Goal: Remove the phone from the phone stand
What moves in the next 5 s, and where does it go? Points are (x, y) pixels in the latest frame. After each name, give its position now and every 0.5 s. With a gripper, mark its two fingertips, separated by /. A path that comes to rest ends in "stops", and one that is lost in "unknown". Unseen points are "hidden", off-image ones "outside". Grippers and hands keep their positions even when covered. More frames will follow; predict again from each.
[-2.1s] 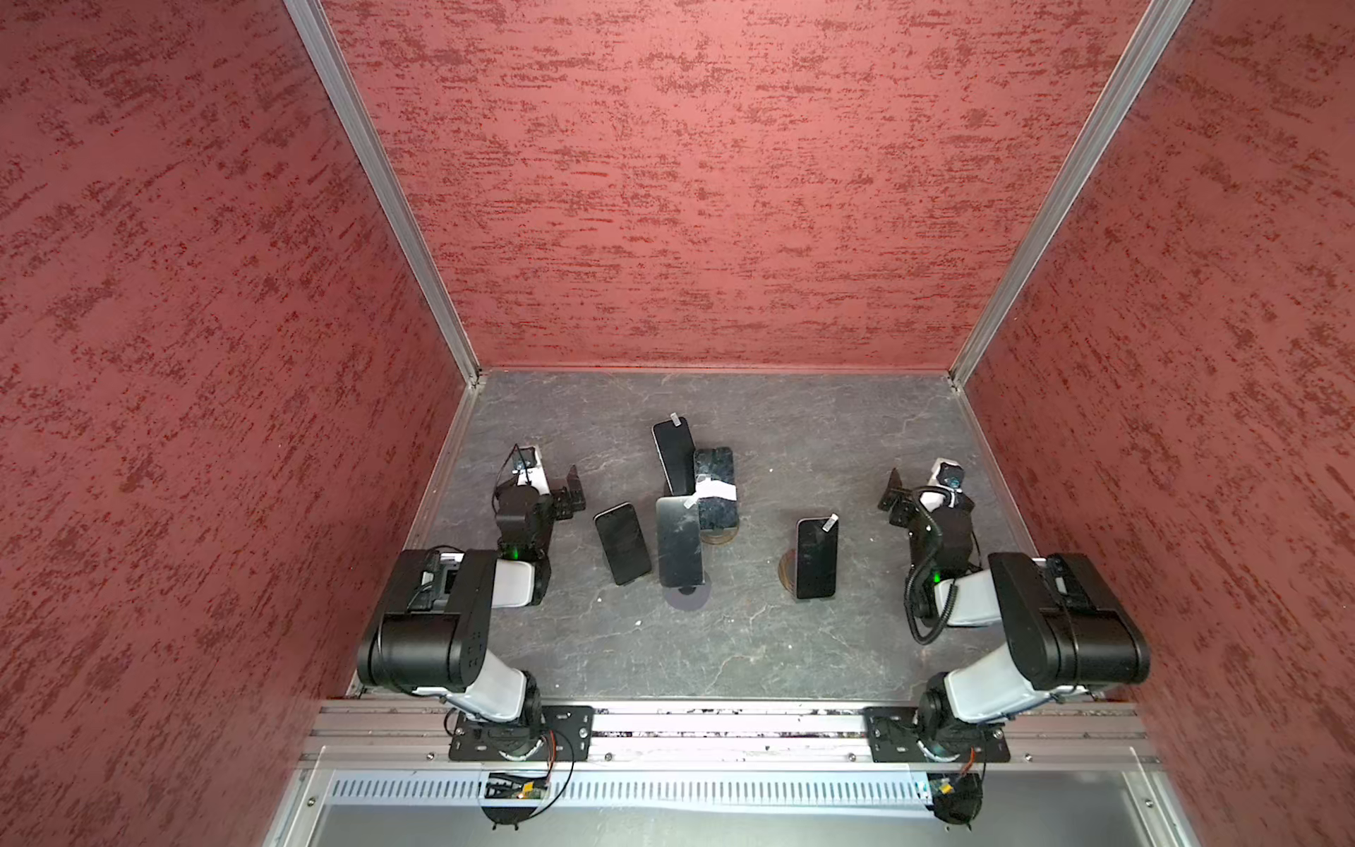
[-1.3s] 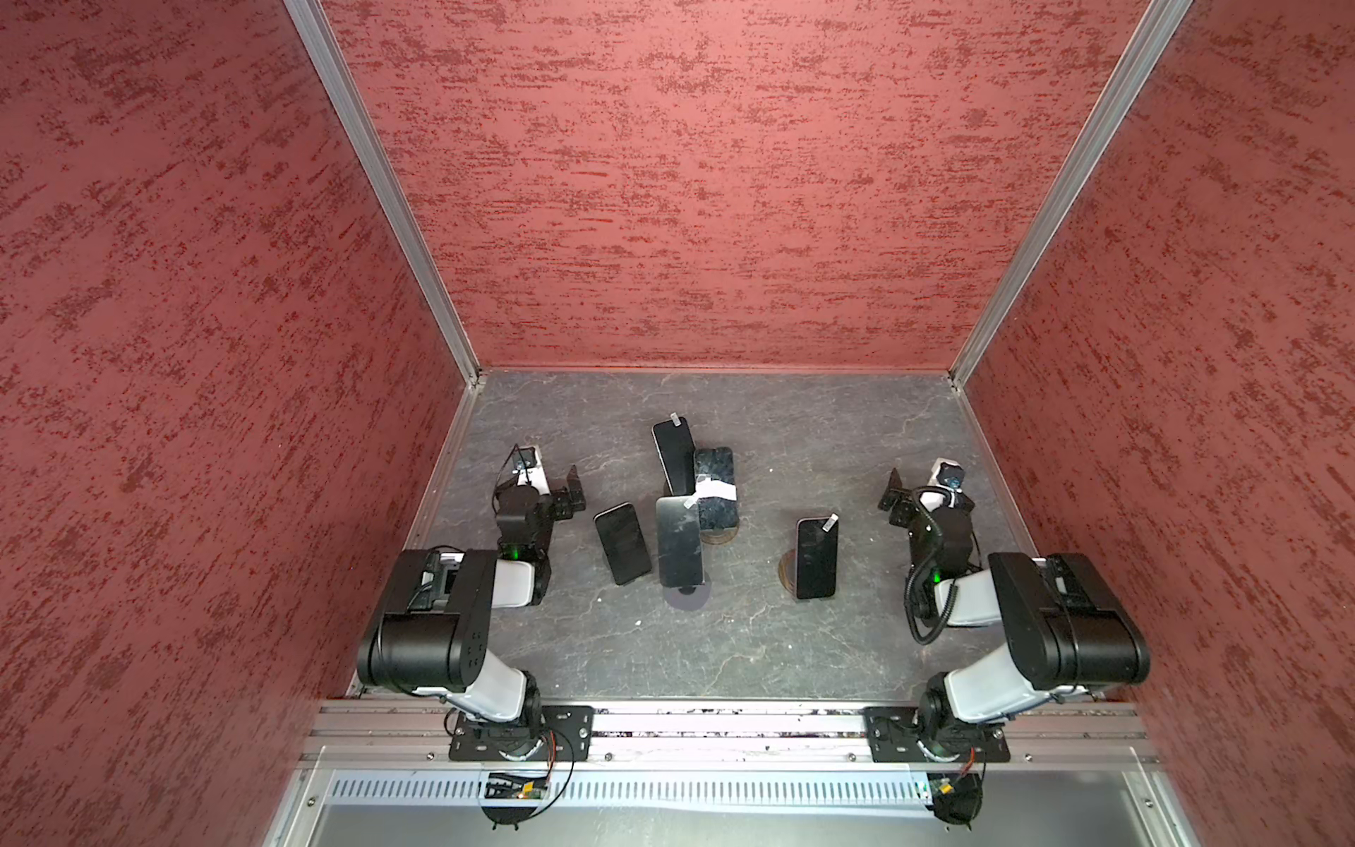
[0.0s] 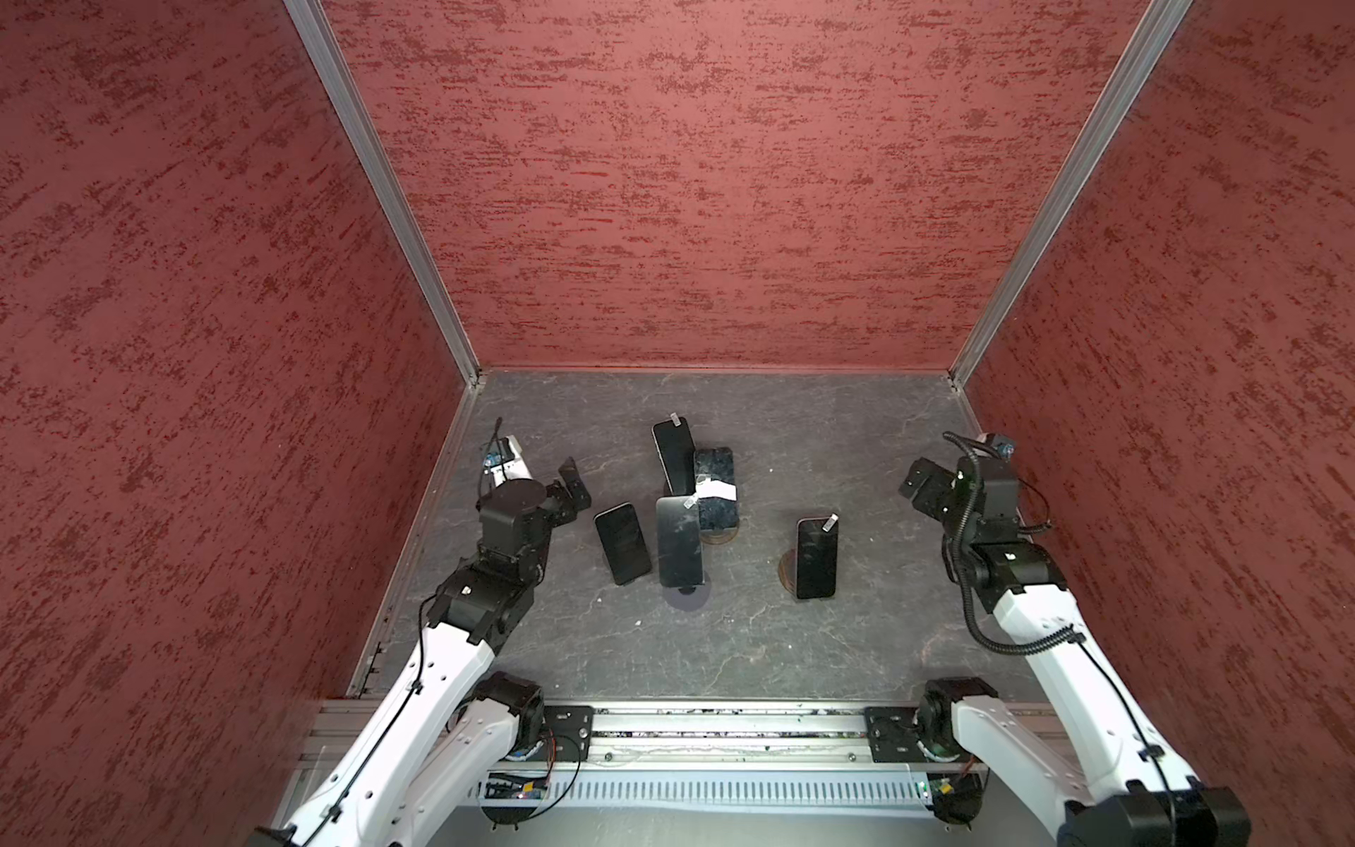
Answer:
black phone with white tag: (817, 557) (817, 557) (817, 557) (817, 557) (817, 557) (817, 557) (813, 543) (807, 520) (783, 496) stops
left gripper: (508, 457)/(570, 459) (586, 504)/(644, 515) (637, 538)/(694, 557) (663, 538)/(720, 555) (665, 538)/(722, 555) (661, 532)/(718, 549) (652, 530)/(711, 547) (644, 531)/(703, 548) (632, 531)/(692, 547) (625, 528)/(686, 543) (621, 527)/(682, 541)
right gripper: (915, 462)/(970, 466) (853, 502)/(900, 498) (807, 546)/(847, 540) (794, 559)/(838, 555) (792, 559)/(838, 555) (796, 559)/(836, 555) (791, 545)/(833, 541) (784, 522)/(828, 518) (763, 498)/(805, 494) stops

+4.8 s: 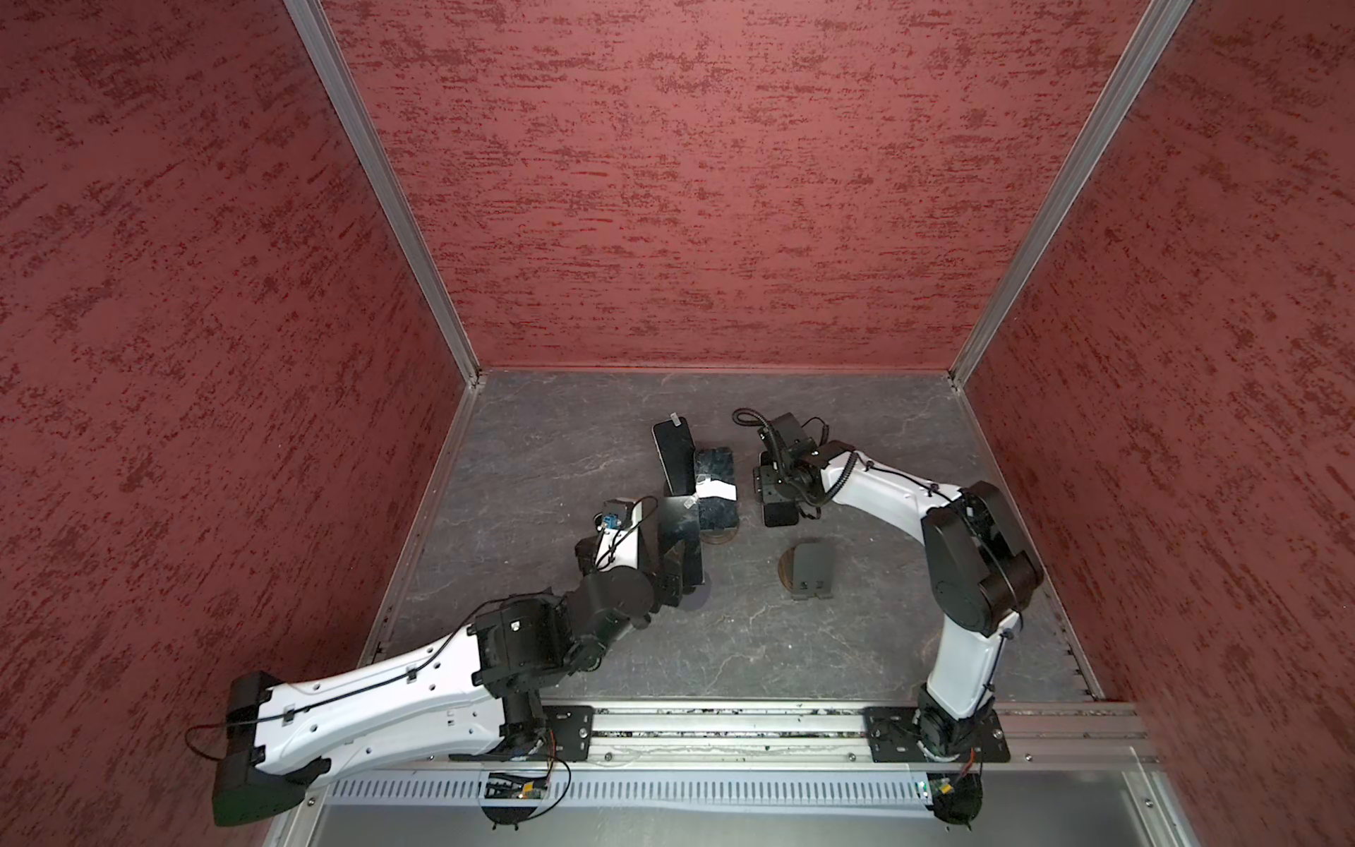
left gripper: (622, 525)/(684, 540) (618, 529)/(679, 543) (614, 532)/(674, 547) (610, 536)/(669, 551) (608, 537)/(665, 554) (608, 540)/(667, 557) (609, 540)/(668, 557) (617, 539)/(676, 555) (638, 538)/(695, 554) (650, 539)/(707, 556) (652, 540)/(709, 558)
right gripper: (758, 491)/(796, 489) (758, 494)/(797, 492) (758, 497)/(798, 495) (758, 500)/(798, 498) (756, 500)/(802, 498) (754, 500)/(805, 498) (768, 496)/(818, 492) (781, 506)/(830, 502) (787, 539)/(835, 535) (788, 559)/(832, 555) (795, 557)/(833, 553)

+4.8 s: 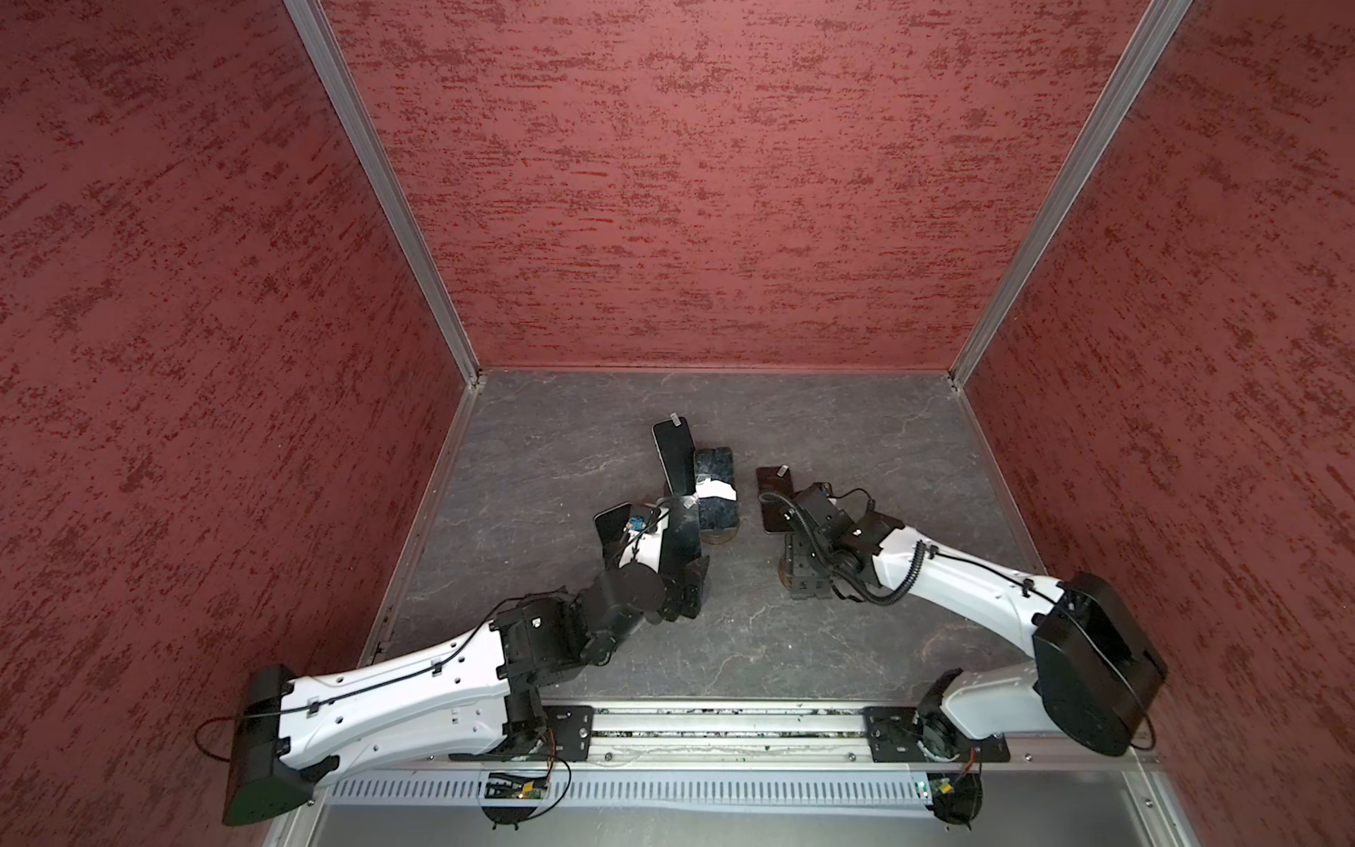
grey phone stand with wooden base: (807, 567) (819, 551) (825, 512) (827, 465) (823, 455) stops
left gripper: (652, 540)/(709, 557) (651, 540)/(708, 558) (646, 537)/(704, 554) (639, 531)/(697, 546) (632, 523)/(689, 539) (639, 525)/(697, 542) (642, 525)/(699, 542) (641, 523)/(698, 540) (620, 529)/(677, 544) (602, 544)/(655, 558) (596, 558)/(642, 573)
right gripper: (790, 565)/(830, 561) (802, 544)/(837, 541) (809, 504)/(842, 502) (812, 459)/(844, 457) (806, 449)/(841, 449) (800, 447)/(845, 447) (811, 447)/(858, 445) (801, 481)/(848, 475) (770, 507)/(811, 492) (722, 522)/(762, 506) (669, 539)/(716, 527)

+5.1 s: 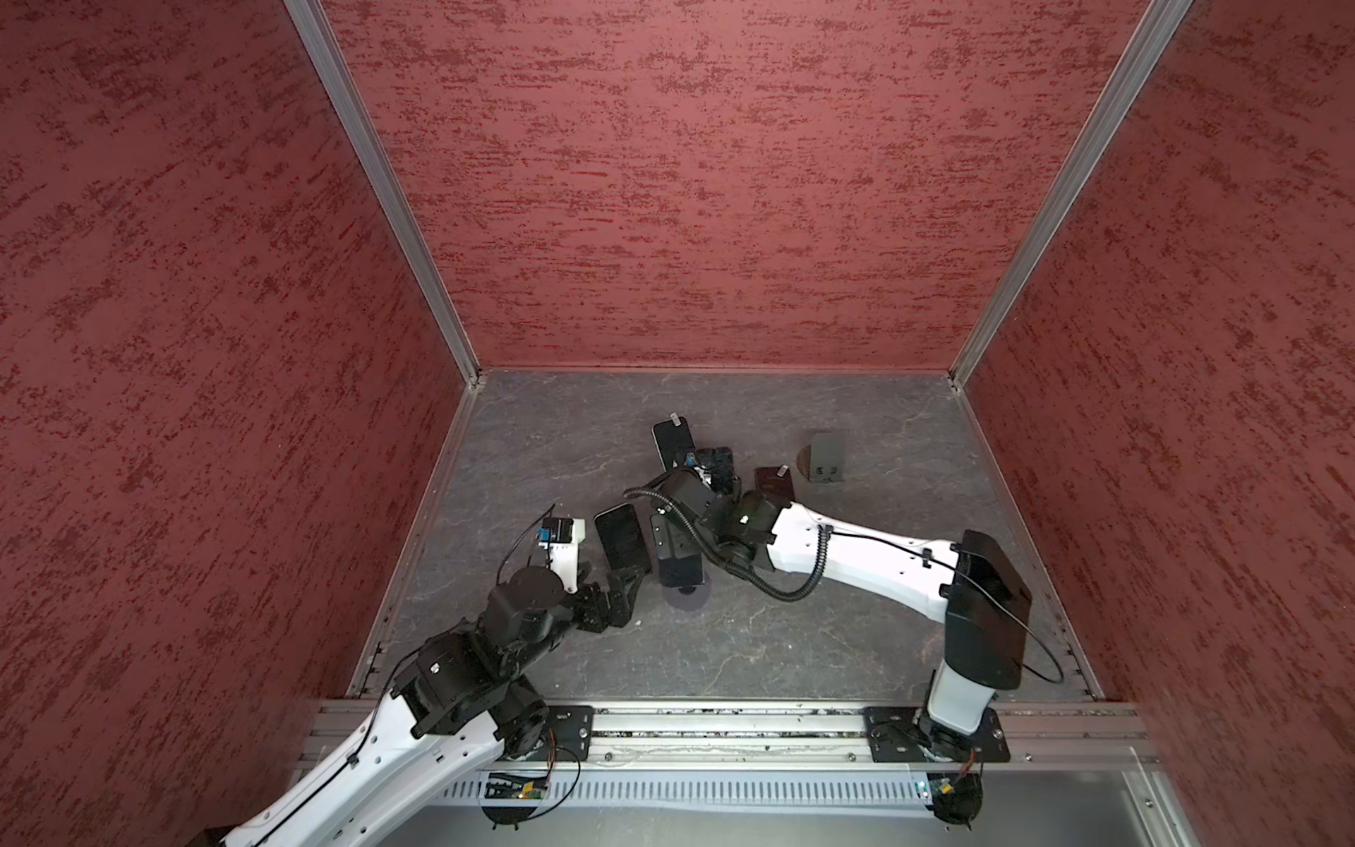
large black glossy phone: (680, 540) (680, 540) (680, 540) (683, 537) (692, 533) (739, 526) (770, 556) (789, 581) stops
left gripper: (595, 561)/(639, 576) (595, 562)/(640, 577) (595, 563)/(641, 578) (600, 562)/(645, 576) (604, 558)/(651, 573) (613, 551)/(660, 564) (644, 546)/(687, 561) (666, 542)/(706, 558) stops
right gripper: (658, 542)/(707, 531) (658, 546)/(705, 536) (658, 550)/(703, 540) (662, 547)/(706, 537) (669, 540)/(715, 531) (716, 524)/(762, 520) (748, 551)/(792, 547) (768, 575)/(810, 570) stops

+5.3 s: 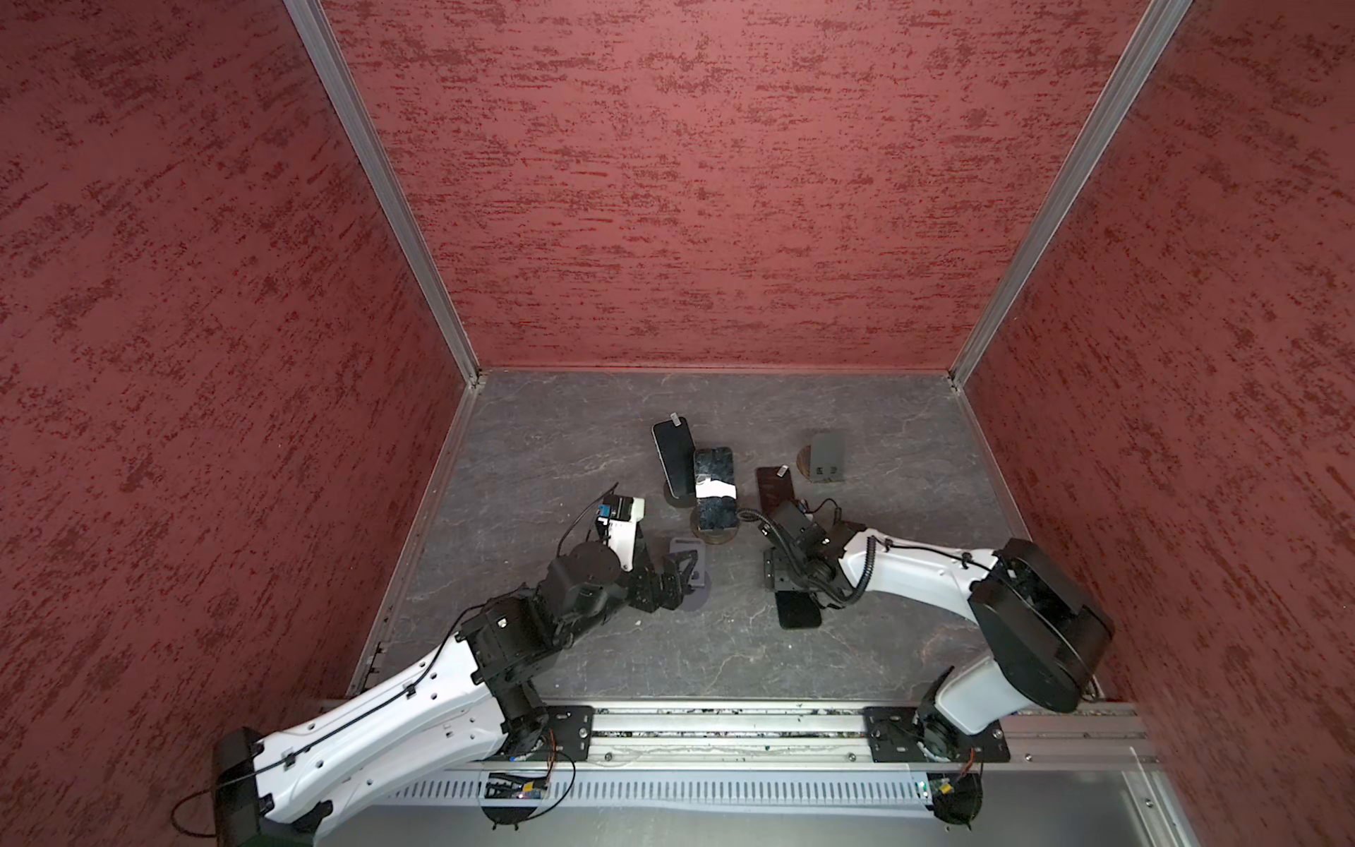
left gripper: (654, 540)/(694, 555) (650, 540)/(692, 555) (641, 540)/(686, 555) (618, 544)/(665, 557) (614, 551)/(658, 563) (603, 559)/(650, 574) stops
right gripper: (764, 574)/(817, 567) (754, 564)/(807, 558) (741, 546)/(792, 540) (705, 542)/(754, 538) (667, 555)/(716, 548) (666, 567)/(709, 561) (674, 566)/(710, 560) (677, 563)/(714, 557) (676, 565)/(712, 559) (676, 565)/(712, 559) (687, 558)/(723, 552)

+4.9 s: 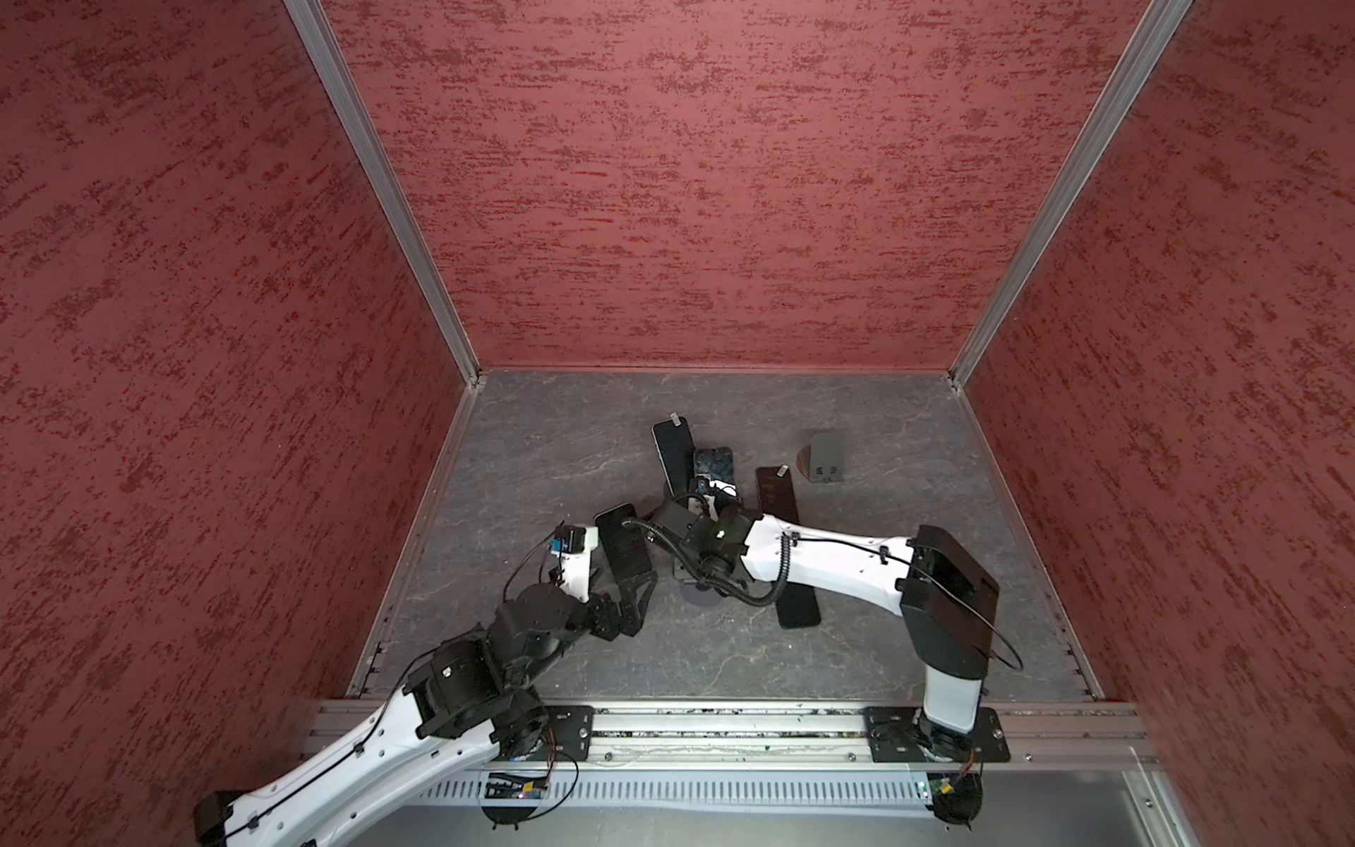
purple-grey metal phone stand: (699, 570) (735, 546) (826, 519) (866, 495) (870, 453) stops
left gripper: (606, 559)/(654, 574) (608, 559)/(656, 574) (616, 557)/(663, 574) (618, 551)/(667, 565) (618, 546)/(667, 561) (629, 540)/(675, 555) (637, 536)/(684, 551) (644, 529)/(690, 544) (663, 510)/(707, 529) (709, 508)/(747, 536) (716, 500)/(747, 521)
right gripper: (680, 563)/(716, 557) (716, 538)/(752, 534) (811, 510)/(845, 508) (853, 483)/(887, 485) (857, 440)/(889, 445) (855, 443)/(889, 447) (849, 432)/(896, 438) (860, 447)/(900, 440) (862, 479)/(891, 468) (862, 498)/(885, 479) (855, 510)/(877, 491)

